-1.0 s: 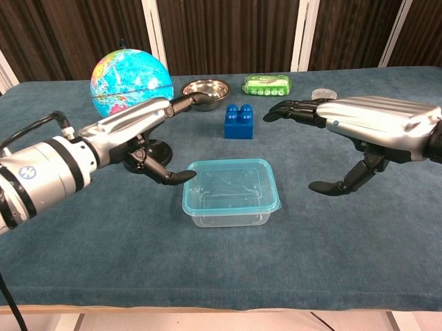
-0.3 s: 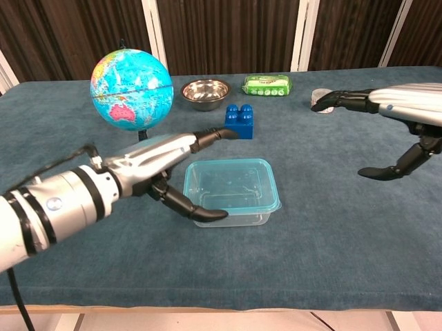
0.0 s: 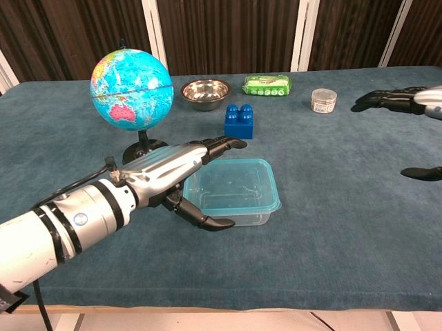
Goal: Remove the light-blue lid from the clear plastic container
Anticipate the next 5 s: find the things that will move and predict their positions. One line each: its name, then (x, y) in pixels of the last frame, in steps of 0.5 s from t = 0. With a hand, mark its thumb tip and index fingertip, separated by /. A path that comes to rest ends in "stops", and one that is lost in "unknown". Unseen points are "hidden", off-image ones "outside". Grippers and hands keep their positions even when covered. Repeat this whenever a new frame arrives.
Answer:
light-blue plastic lid: (231, 185) (231, 185) (231, 188) (232, 190) (230, 193) (229, 194) (227, 195) (226, 195) (226, 196) (225, 198) (222, 199)
clear plastic container: (231, 195) (231, 195) (231, 197) (232, 200) (230, 203) (229, 203) (227, 205) (226, 206) (226, 206) (225, 208) (223, 209)
left robot hand: (234, 223)/(247, 144) (223, 231)/(242, 154) (214, 230)/(236, 165) (215, 233)/(237, 169) (213, 236)/(235, 172) (212, 237)/(234, 172) (210, 238)/(233, 173) (209, 238)/(232, 174) (209, 239)/(232, 174) (209, 241)/(231, 177) (206, 243)/(229, 178)
right robot hand: (401, 172)/(352, 110) (413, 179)/(363, 118) (407, 184)/(356, 126) (360, 204)/(309, 145) (292, 215)/(276, 192) (281, 221)/(269, 201) (278, 221)/(271, 205) (276, 225)/(268, 209) (271, 224)/(266, 208) (268, 223)/(263, 206) (263, 218)/(258, 200)

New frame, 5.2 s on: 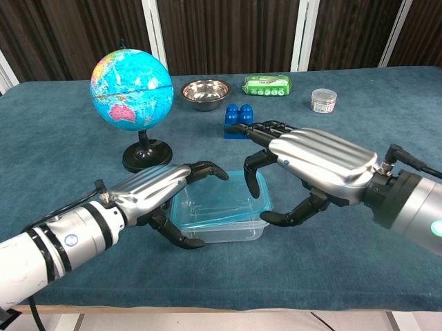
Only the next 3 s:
light-blue plastic lid: (221, 199) (221, 197) (222, 187) (235, 166) (277, 137) (323, 134) (321, 182)
left robot hand: (204, 243)/(228, 179) (204, 247)/(229, 181) (200, 237)/(224, 161) (180, 217)/(203, 135) (127, 185)/(147, 107) (60, 168)/(78, 90) (32, 183)/(57, 101)
right robot hand: (260, 216)/(256, 197) (251, 212)/(247, 194) (248, 206)/(247, 192) (257, 184)/(260, 173) (292, 139)/(296, 129) (336, 139)/(330, 120) (347, 209)/(300, 137)

